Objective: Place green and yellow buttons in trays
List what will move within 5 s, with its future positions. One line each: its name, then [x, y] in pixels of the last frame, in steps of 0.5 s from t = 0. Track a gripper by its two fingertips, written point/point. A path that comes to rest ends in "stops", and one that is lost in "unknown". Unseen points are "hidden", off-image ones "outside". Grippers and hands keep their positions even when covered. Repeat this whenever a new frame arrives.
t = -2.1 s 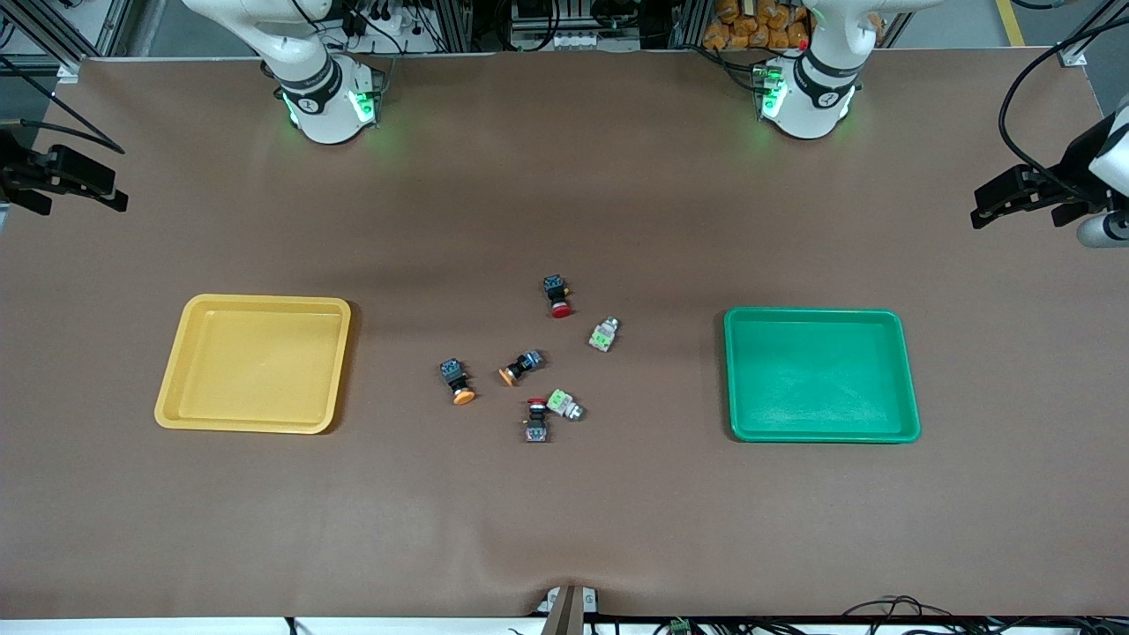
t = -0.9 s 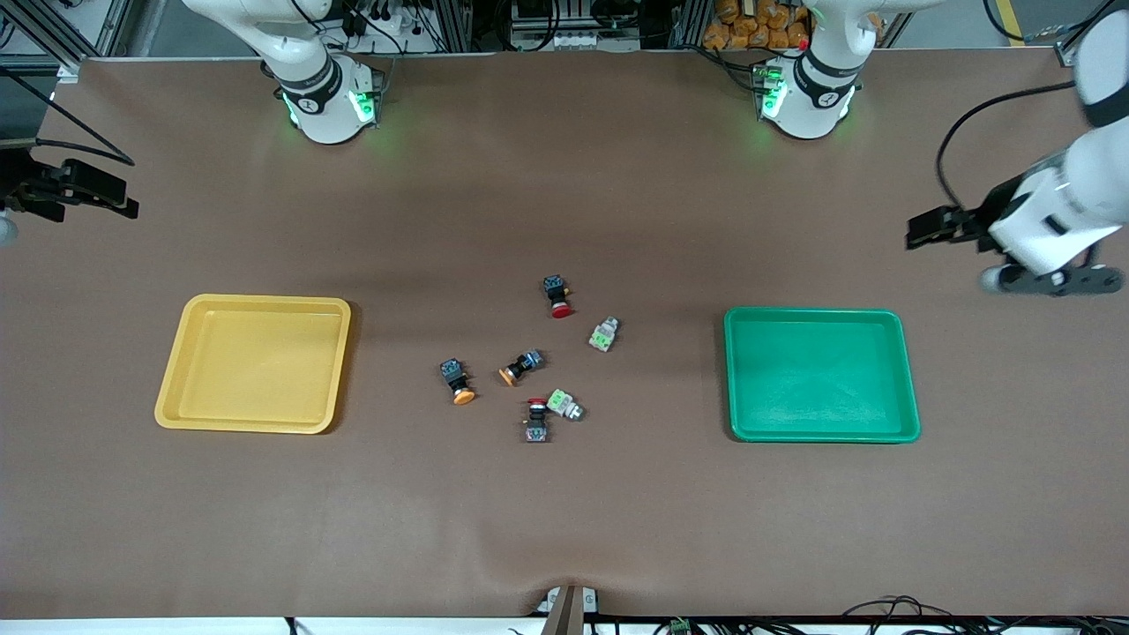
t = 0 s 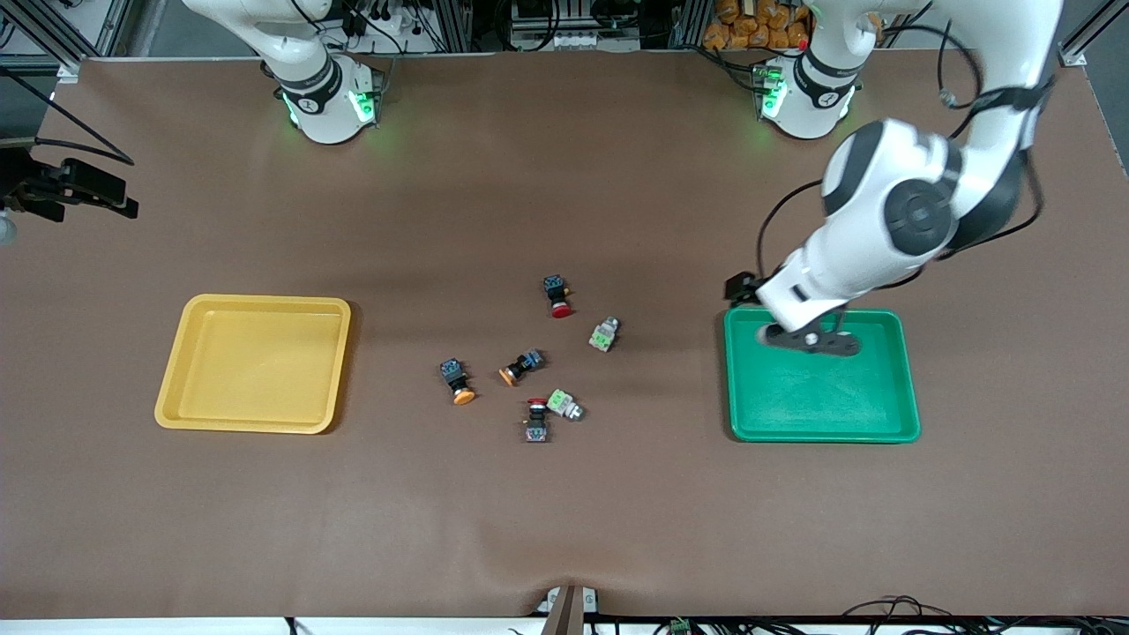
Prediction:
robot's left gripper: [734, 304]/[788, 312] [641, 335]/[688, 349] [593, 323]/[638, 335] [588, 330]/[628, 342] [597, 341]/[615, 347] [639, 365]/[659, 369] [714, 376]/[736, 376] [773, 380]/[794, 379] [767, 382]/[787, 381] [770, 383]/[791, 382] [762, 386]/[804, 384]
robot's right gripper: [67, 215]/[135, 212] [67, 215]/[135, 211] [67, 215]/[135, 211] [68, 215]/[136, 211] [68, 215]/[136, 211] [68, 215]/[136, 211] [69, 215]/[137, 211] [125, 234]/[182, 225] [229, 305]/[284, 289] [308, 346]/[358, 331] [342, 363]/[387, 351]

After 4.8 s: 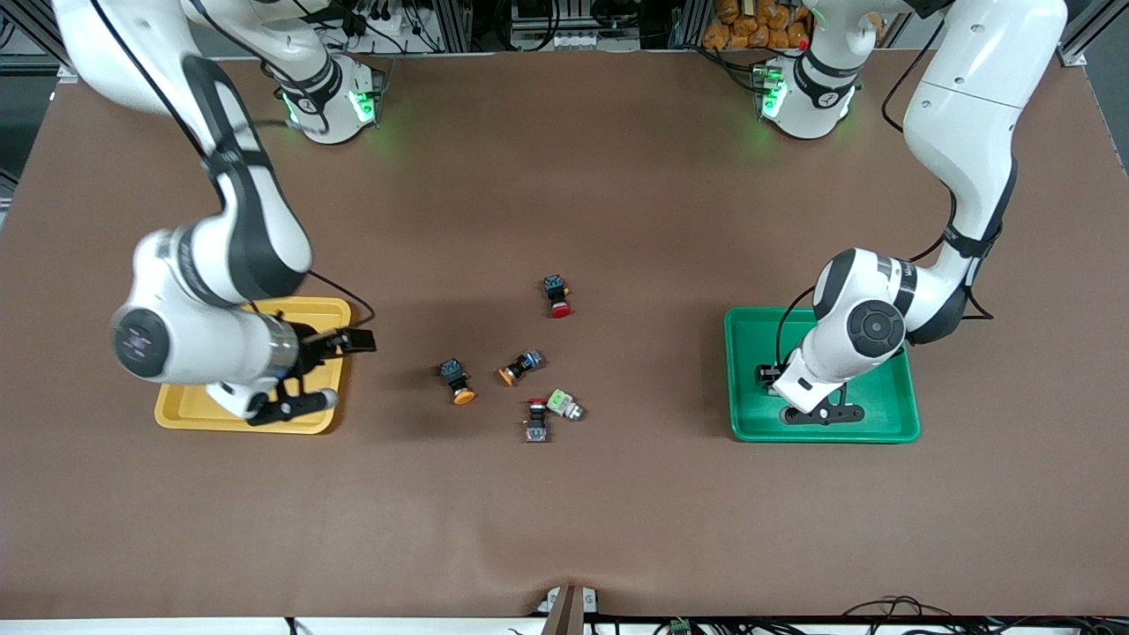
yellow-capped black button: [457, 381] [457, 381] [457, 381] [457, 381] [422, 387] [359, 380] [276, 365] [213, 350] [249, 344] stops
robot's left gripper: [766, 384]/[796, 382] [761, 392]/[808, 389] [759, 401]/[809, 399] [741, 400]/[792, 402] [697, 394]/[749, 401] [634, 386]/[684, 404] [595, 389]/[641, 410] [565, 380]/[608, 404] [552, 380]/[593, 406] [548, 391]/[588, 417] [544, 386]/[583, 414]
robot's right gripper: [323, 357]/[370, 344] [383, 375]/[428, 359] [422, 393]/[465, 376] [438, 391]/[476, 376] [439, 389]/[459, 381] [320, 392]/[343, 387] [223, 366]/[245, 362] [201, 351]/[225, 345] [178, 361]/[217, 343] [231, 373]/[269, 356] [285, 380]/[323, 369]

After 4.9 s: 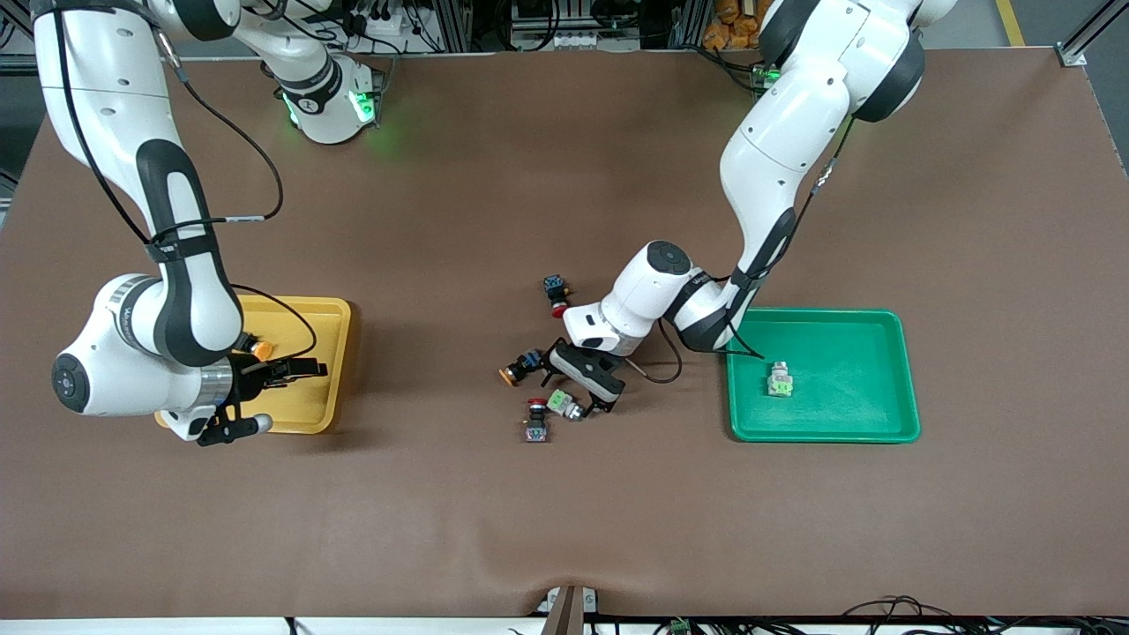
green and white button: [564, 406] [564, 406] [564, 412] [577, 424] [605, 428] [657, 418] [734, 409] [781, 400] [816, 390] [829, 385] [829, 382]
robot's left gripper: [544, 387]/[583, 414] [549, 388]/[586, 415] [553, 397]/[578, 416] [565, 416]/[593, 435] [587, 417]/[616, 435] [640, 407]/[672, 423] [721, 401]/[755, 411] [788, 391]/[823, 395] [815, 382]/[847, 383] [820, 381]/[853, 381] [822, 390]/[869, 391]
robot's right gripper: [286, 380]/[324, 369] [284, 380]/[322, 370] [284, 379]/[322, 371] [309, 372]/[347, 369] [389, 359]/[430, 373] [457, 345]/[493, 372] [502, 341]/[537, 370] [500, 344]/[535, 371] [517, 346]/[539, 361] [505, 360]/[519, 369] [442, 365]/[458, 373]

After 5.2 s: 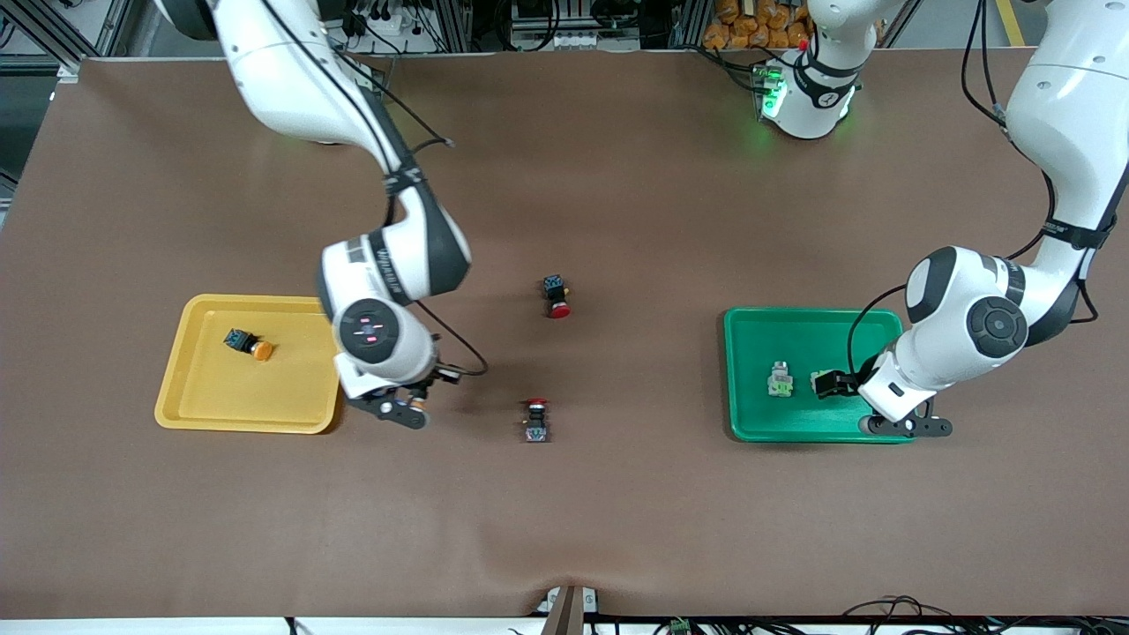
yellow-capped black button: hidden [319, 386] [284, 372] [303, 362] stops
robot's left gripper: [823, 396]/[872, 397] [830, 401]/[885, 404] [849, 403]/[907, 405] [859, 382]/[925, 382] [902, 311]/[975, 303] [963, 265]/[1038, 261] [985, 203]/[1062, 200] [993, 201]/[1071, 197] [990, 204]/[1067, 202] [989, 204]/[1066, 202] [983, 207]/[1059, 205]
robot's right gripper: [420, 366]/[437, 372] [323, 363]/[341, 366] [279, 348]/[297, 348] [261, 347]/[294, 347] [198, 330]/[252, 325] [141, 247]/[203, 241] [89, 218]/[154, 215] [79, 216]/[146, 215] stops

